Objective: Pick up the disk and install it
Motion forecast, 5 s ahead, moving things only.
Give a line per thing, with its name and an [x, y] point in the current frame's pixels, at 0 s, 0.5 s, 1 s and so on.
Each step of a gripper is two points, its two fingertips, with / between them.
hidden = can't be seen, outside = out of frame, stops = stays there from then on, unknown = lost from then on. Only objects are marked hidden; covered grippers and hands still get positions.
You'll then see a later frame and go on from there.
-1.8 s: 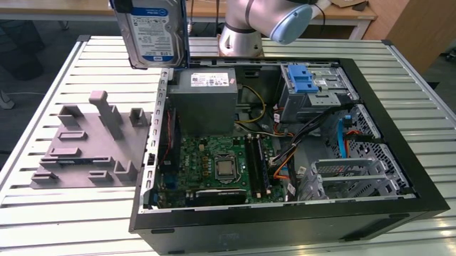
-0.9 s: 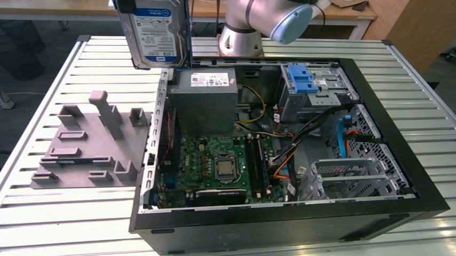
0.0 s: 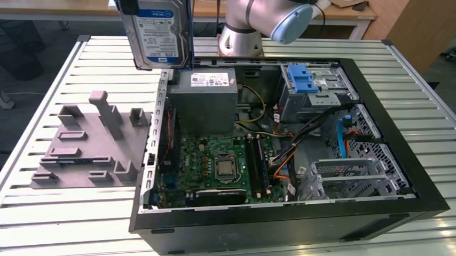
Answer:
hard disk in blue caddy: [158, 33] [160, 33] [161, 33] [160, 32] [160, 31] [162, 31] [166, 31] [169, 31] [173, 31] [175, 31] [177, 31]
gripper: [135, 7]/[132, 15] [138, 7]/[135, 15] [138, 7]/[135, 15] [138, 5]/[134, 13] [138, 3]/[134, 12] [139, 3]/[135, 12] [144, 4]/[141, 12] [148, 4]/[145, 12] [151, 4]/[147, 12] [153, 4]/[150, 12] [156, 4]/[153, 12]

